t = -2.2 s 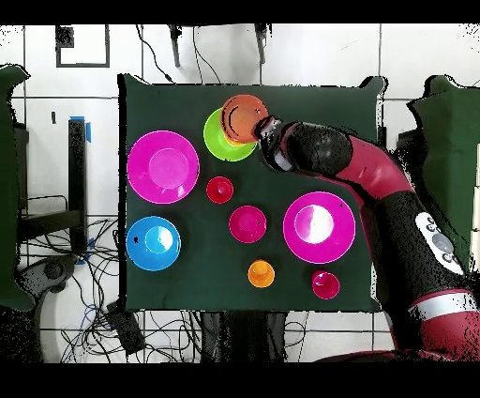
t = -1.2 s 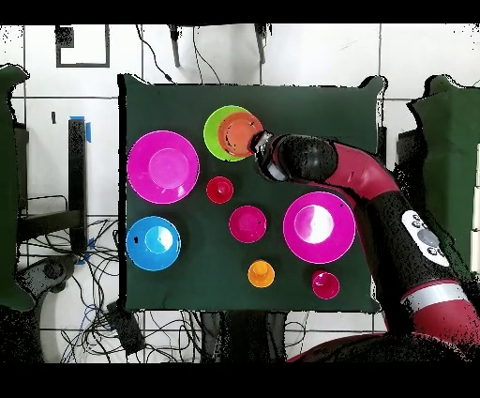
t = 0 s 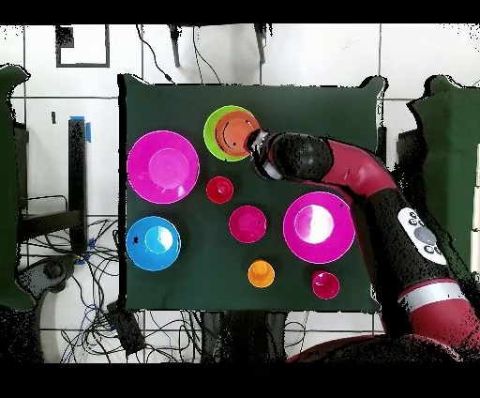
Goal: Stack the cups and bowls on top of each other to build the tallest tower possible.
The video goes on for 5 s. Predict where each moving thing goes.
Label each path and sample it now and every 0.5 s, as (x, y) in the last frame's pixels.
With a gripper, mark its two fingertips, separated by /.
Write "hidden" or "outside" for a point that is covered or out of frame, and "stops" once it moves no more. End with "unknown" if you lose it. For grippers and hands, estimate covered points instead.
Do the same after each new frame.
orange bowl: (238, 133) (231, 128) (229, 121) (231, 120) (233, 120) (237, 120) (250, 118) (274, 110) stops
gripper: (256, 146)/(256, 146) (249, 140)/(249, 140) (248, 133)/(248, 133) (251, 132)/(251, 132) (252, 132)/(252, 132) (256, 132)/(256, 132) (261, 134)/(261, 134) (255, 129)/(267, 139) (255, 130)/(267, 139) (265, 119)/(277, 128) (301, 98)/(313, 109)

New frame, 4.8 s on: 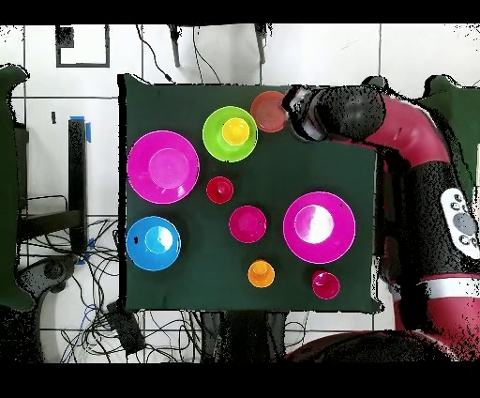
gripper: (287, 104)/(298, 115) (319, 94)/(331, 105) (330, 101)/(343, 112) (331, 102)/(344, 113) (333, 101)/(345, 112) (322, 77)/(334, 88) (306, 77)/(318, 87) (288, 83)/(299, 93) (274, 100)/(286, 109) (282, 114)/(294, 124) (289, 117)/(301, 126)

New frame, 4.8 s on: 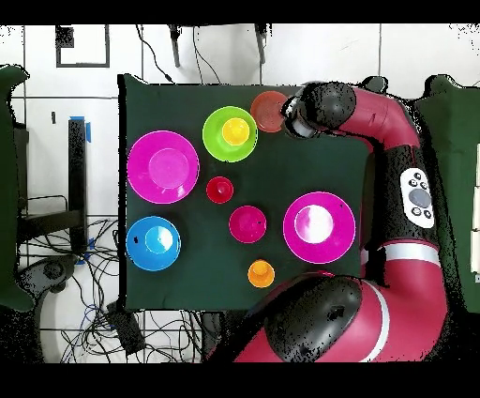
orange bowl: (271, 111) (271, 111) (272, 113) (278, 125) (282, 127) (284, 124) (285, 125) (293, 130) (308, 134) (303, 122) (283, 97)
gripper: (288, 115)/(300, 125) (286, 119)/(297, 128) (279, 130)/(290, 138) (277, 135)/(288, 142) (288, 133)/(292, 136) (293, 132)/(295, 133) (296, 132)/(297, 133) (308, 141)/(308, 141) (322, 135)/(322, 135) (321, 121)/(321, 121) (302, 97)/(302, 97)

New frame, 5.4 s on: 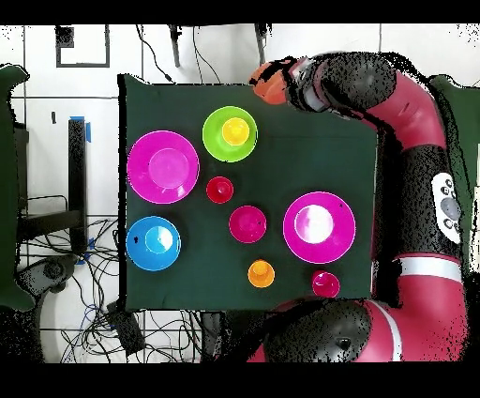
orange bowl: (271, 83) (283, 116) (286, 121) (287, 121) (287, 121) (287, 121) (287, 121) (287, 121) (281, 118) (275, 113) (275, 113)
gripper: (292, 84)/(292, 84) (276, 89)/(276, 89) (257, 95)/(257, 95) (254, 106)/(261, 112) (286, 120)/(300, 128) (309, 120)/(322, 129) (320, 117)/(330, 127) (308, 133)/(317, 143) (294, 138)/(302, 149) (289, 132)/(297, 143) (293, 122)/(302, 133)

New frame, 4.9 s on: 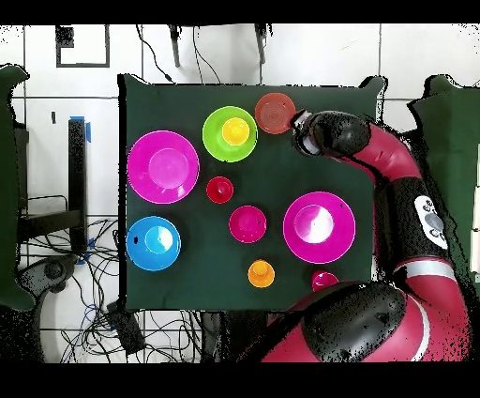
orange bowl: (275, 113) (275, 113) (275, 113) (275, 113) (276, 113) (279, 114) (286, 115) stops
gripper: (292, 123)/(301, 134) (295, 117)/(304, 128) (288, 98)/(297, 109) (280, 94)/(289, 105) (287, 110)/(287, 110) (291, 119)/(293, 121) (287, 117)/(298, 126) (290, 112)/(301, 122) (294, 107)/(305, 117) (294, 109)/(305, 119) (294, 118)/(304, 127)

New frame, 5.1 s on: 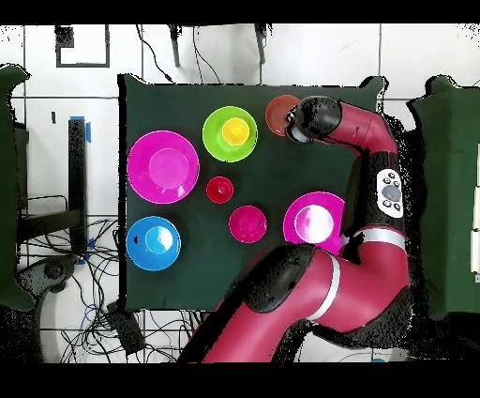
orange bowl: (285, 116) (288, 112) (290, 106) (295, 93) (303, 76) (290, 76) (264, 88) (240, 104) (232, 118) (230, 131) (238, 131)
gripper: (294, 122)/(303, 130) (302, 119)/(302, 119) (305, 117)/(305, 117) (316, 105)/(316, 105) (325, 88)/(325, 88) (310, 91)/(310, 91) (279, 106)/(279, 106) (256, 121)/(256, 121) (249, 136)/(249, 136) (251, 143)/(251, 143) (260, 144)/(260, 144)

